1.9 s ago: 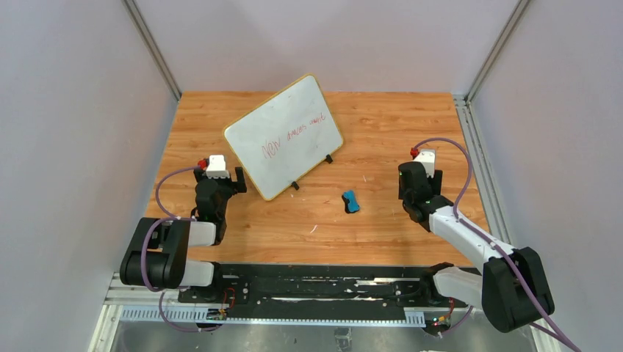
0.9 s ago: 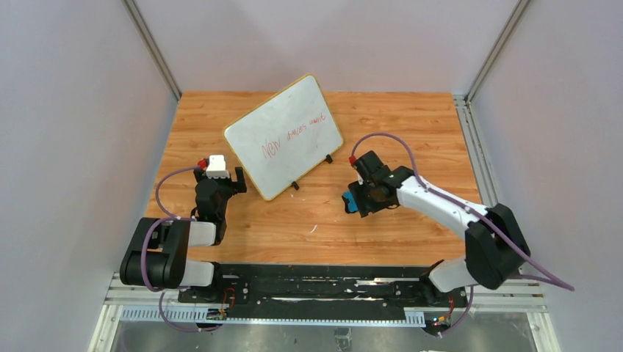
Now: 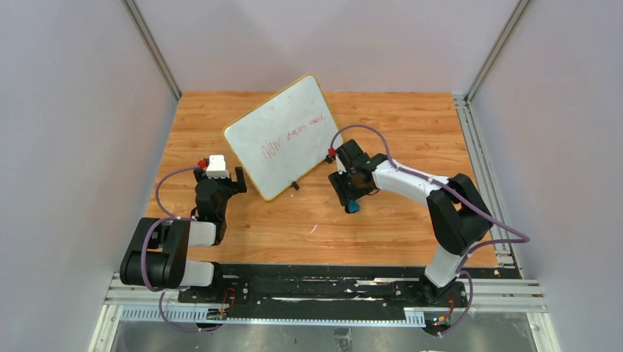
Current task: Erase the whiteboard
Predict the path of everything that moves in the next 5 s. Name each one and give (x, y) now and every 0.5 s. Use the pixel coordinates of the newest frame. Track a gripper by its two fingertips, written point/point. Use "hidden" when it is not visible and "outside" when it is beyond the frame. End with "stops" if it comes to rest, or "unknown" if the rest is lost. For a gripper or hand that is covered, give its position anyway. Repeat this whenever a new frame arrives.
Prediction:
blue eraser: (350, 201) (350, 201) (352, 200) (352, 199) (353, 198) (353, 196) (355, 193) (354, 193) (357, 191) stops
left gripper: (198, 168)/(239, 167) (198, 168)/(239, 167) (198, 168)/(239, 167) (195, 167)/(237, 166) (187, 163)/(230, 161) (172, 152)/(215, 149) (188, 161)/(209, 175) (217, 171)/(224, 173) (226, 160)/(235, 163) (234, 150)/(240, 153) (237, 146)/(241, 148)
right gripper: (344, 204)/(359, 197) (346, 206)/(360, 198) (347, 204)/(358, 198) (348, 202)/(358, 197) (348, 201)/(359, 196) (349, 198)/(359, 194) (350, 196)/(361, 191) (349, 195)/(360, 191) (352, 194)/(362, 189) stops

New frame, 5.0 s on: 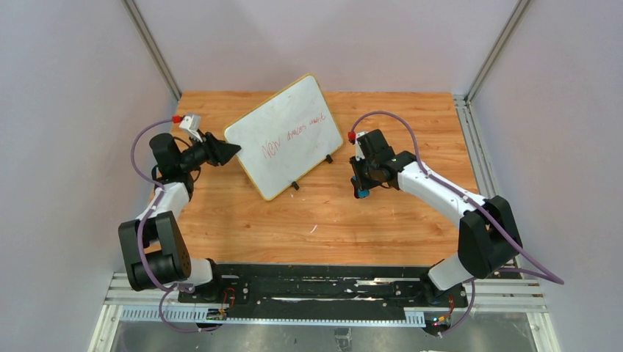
blue eraser: (360, 189) (361, 188) (358, 178) (347, 151) (339, 123) (328, 117) (317, 118) (335, 112) (338, 117) (324, 118) (307, 122)
right gripper: (355, 192)/(366, 187) (356, 191)/(367, 186) (353, 180)/(364, 176) (345, 155)/(349, 146) (340, 130)/(339, 118) (330, 123)/(328, 111) (319, 123)/(316, 112) (336, 118)/(335, 106) (339, 123)/(338, 111) (326, 124)/(324, 113) (309, 128)/(307, 117)

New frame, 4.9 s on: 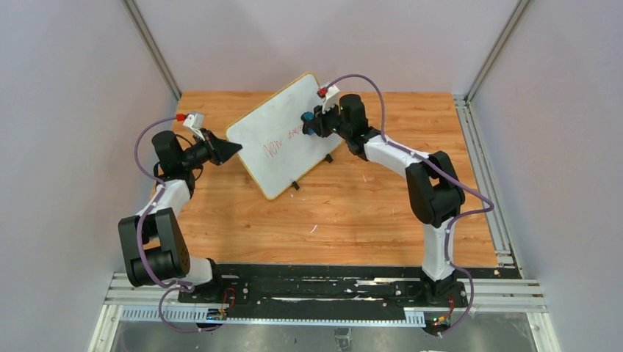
blue eraser: (308, 123) (302, 122) (323, 113) (311, 125) (292, 134) (308, 125) (294, 131) (297, 127) (301, 123) (287, 135) (268, 154)
right gripper: (310, 128)/(308, 117) (304, 127)/(302, 116) (325, 119)/(323, 108) (313, 131)/(311, 119) (295, 140)/(292, 128) (310, 131)/(308, 119) (296, 137)/(294, 125) (300, 133)/(297, 121) (304, 129)/(301, 117) (290, 141)/(287, 129) (270, 160)/(268, 148)

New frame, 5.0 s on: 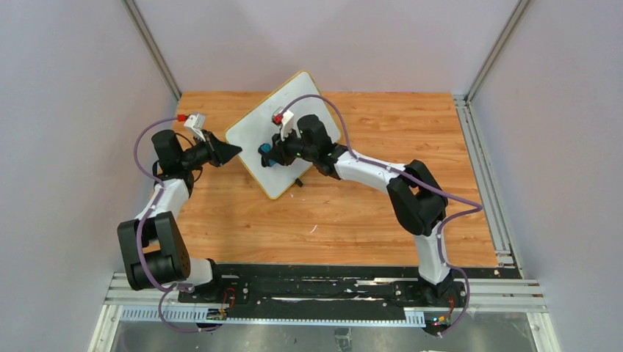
blue eraser: (267, 155) (283, 136) (278, 136) (255, 158) (277, 151) (284, 146) (280, 145) (320, 131) (373, 169) (393, 196) (397, 203)
right gripper: (270, 160)/(267, 149) (285, 142)/(283, 130) (280, 142)/(278, 130) (258, 164)/(255, 152) (280, 157)/(277, 145) (287, 152)/(284, 140) (283, 151)/(280, 139) (321, 137)/(320, 125) (369, 171)/(377, 166) (389, 197)/(399, 194) (391, 204)/(405, 199)

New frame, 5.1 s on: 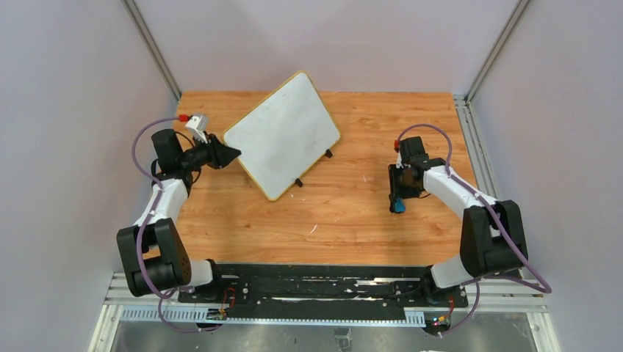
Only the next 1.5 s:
left gripper: (237, 150)/(241, 153) (237, 153)/(244, 157) (228, 157)/(240, 161) (200, 153)/(219, 166)

